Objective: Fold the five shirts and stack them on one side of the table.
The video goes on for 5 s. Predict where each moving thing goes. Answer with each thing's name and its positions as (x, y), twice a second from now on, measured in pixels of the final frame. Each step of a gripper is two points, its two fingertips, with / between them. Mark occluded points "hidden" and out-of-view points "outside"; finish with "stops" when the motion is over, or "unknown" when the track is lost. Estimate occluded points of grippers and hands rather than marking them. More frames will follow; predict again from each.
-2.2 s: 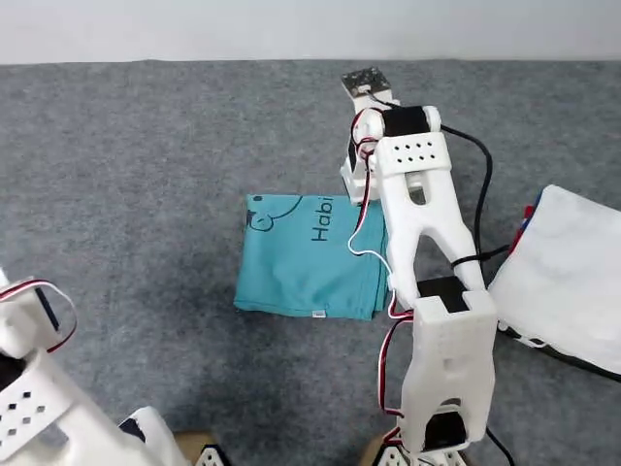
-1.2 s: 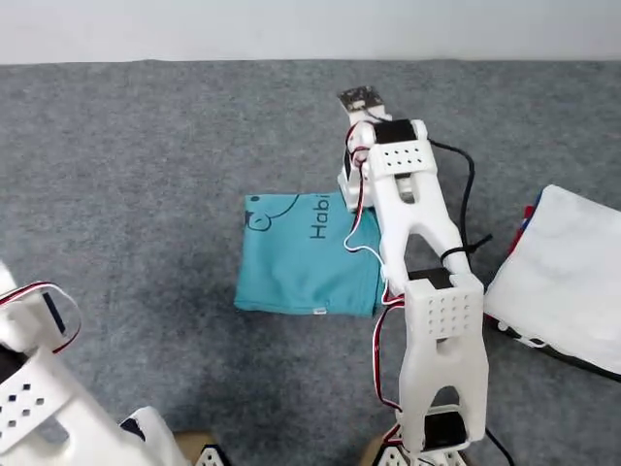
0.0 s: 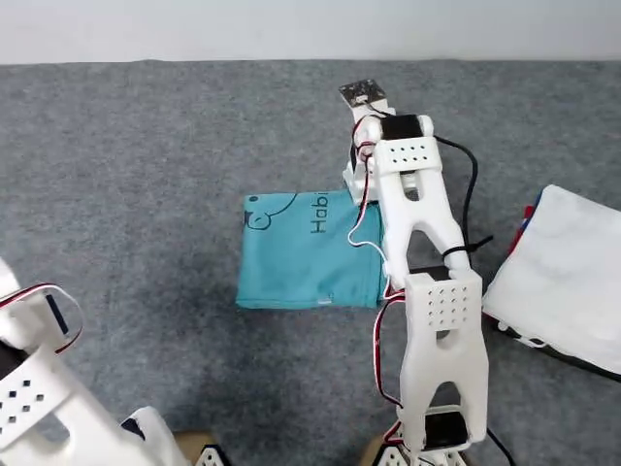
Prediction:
folded teal shirt with print: (313, 249) (322, 245) (322, 245) (323, 246) (324, 245) (356, 242) (360, 234) (364, 226) (366, 220) stops
right gripper: (374, 203)/(383, 200) (385, 198)/(394, 195) (376, 207)/(389, 204) (354, 240)/(377, 234) (355, 242)/(377, 236) (396, 241)/(411, 229) (402, 225)/(416, 215) (406, 208)/(420, 201) (408, 195)/(424, 192) (402, 191)/(425, 198) (363, 205)/(406, 230)

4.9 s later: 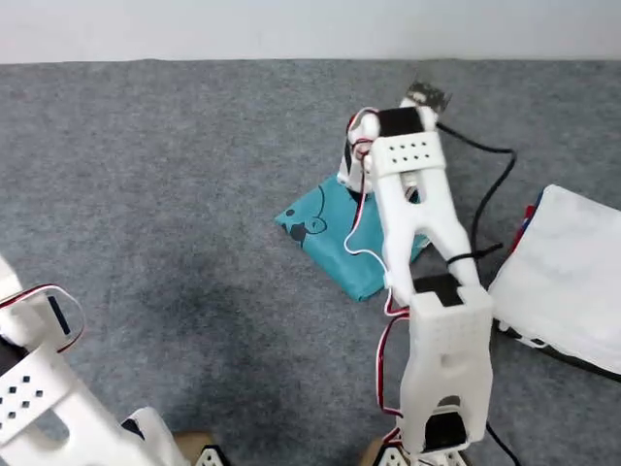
folded teal shirt with print: (366, 220) (366, 220) (371, 216) (378, 213) (416, 203) (482, 194) (540, 203) (564, 234) (585, 259) (583, 272) (583, 272)
right gripper: (364, 205)/(406, 227) (360, 209)/(409, 248) (372, 214)/(396, 232) (383, 214)/(395, 221) (422, 201)/(435, 207) (495, 196)/(507, 201) (558, 210)/(569, 217) (582, 239)/(593, 246) (600, 260)/(613, 271) (592, 257)/(612, 277) (554, 266)/(580, 280)

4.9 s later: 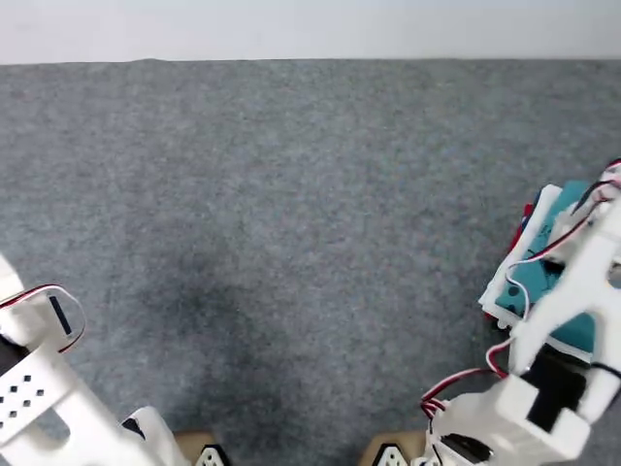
left gripper: (35, 297)/(22, 306) (35, 297)/(22, 306) (35, 297)/(22, 306) (35, 297)/(22, 306) (35, 297)/(22, 306) (35, 297)/(22, 306) (38, 292)/(26, 300) (67, 280)/(53, 284) (112, 297)/(101, 297) (135, 310)/(125, 310) (156, 314)/(146, 312)
right gripper: (554, 266)/(581, 281) (554, 267)/(577, 279) (553, 267)/(573, 278) (553, 268)/(569, 277) (581, 271)/(595, 280) (603, 269)/(617, 279) (598, 251)/(611, 261) (566, 239)/(580, 246) (541, 257)/(553, 264) (484, 286)/(495, 290) (458, 307)/(469, 308)

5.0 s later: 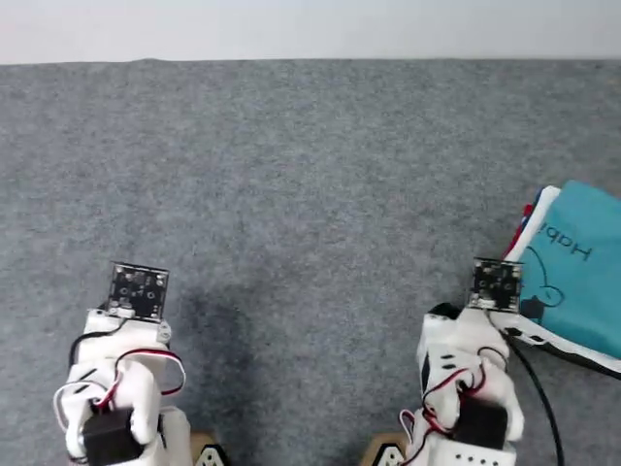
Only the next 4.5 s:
left gripper: (156, 314)/(146, 312) (198, 314)/(189, 310) stops
right gripper: (458, 307)/(469, 308) (428, 328)/(438, 327) (427, 334)/(437, 333) stops

